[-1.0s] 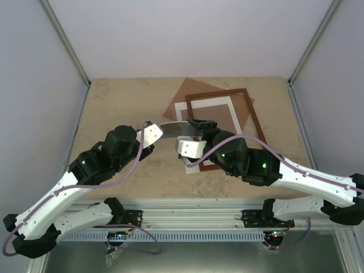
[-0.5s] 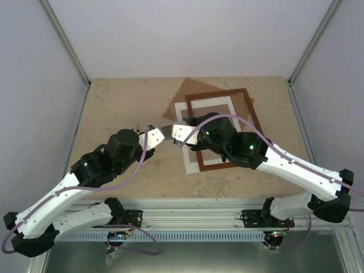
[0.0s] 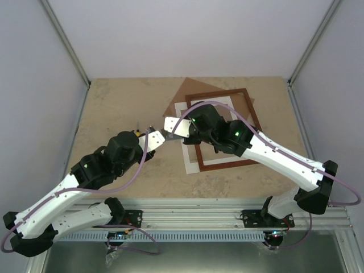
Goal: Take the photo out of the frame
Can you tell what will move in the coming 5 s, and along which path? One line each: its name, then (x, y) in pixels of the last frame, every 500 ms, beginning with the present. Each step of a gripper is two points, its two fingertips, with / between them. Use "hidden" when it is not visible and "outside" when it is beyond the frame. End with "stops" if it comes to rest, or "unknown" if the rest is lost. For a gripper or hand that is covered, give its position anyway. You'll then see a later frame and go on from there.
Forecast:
coastal landscape photo: (168, 133) (160, 129) (152, 120) (162, 107) (191, 125) (195, 139) (198, 144) (200, 142) stops
robot's left gripper: (152, 134)/(152, 134) (139, 125)/(147, 132) (94, 113)/(120, 117) (78, 114)/(107, 110) (89, 114)/(117, 110) (97, 117)/(123, 114) (97, 118)/(122, 114) (97, 118)/(122, 115) (94, 121)/(118, 118) (92, 125)/(115, 122) (98, 129)/(121, 124)
robot's right gripper: (177, 125)/(178, 120) (176, 122)/(176, 122) (168, 112)/(168, 112) (183, 102)/(183, 102) (207, 118)/(207, 118) (218, 135)/(218, 135) (222, 141)/(222, 141) (223, 139)/(226, 142) (234, 130)/(244, 136) (256, 121)/(277, 121) (256, 128)/(276, 129)

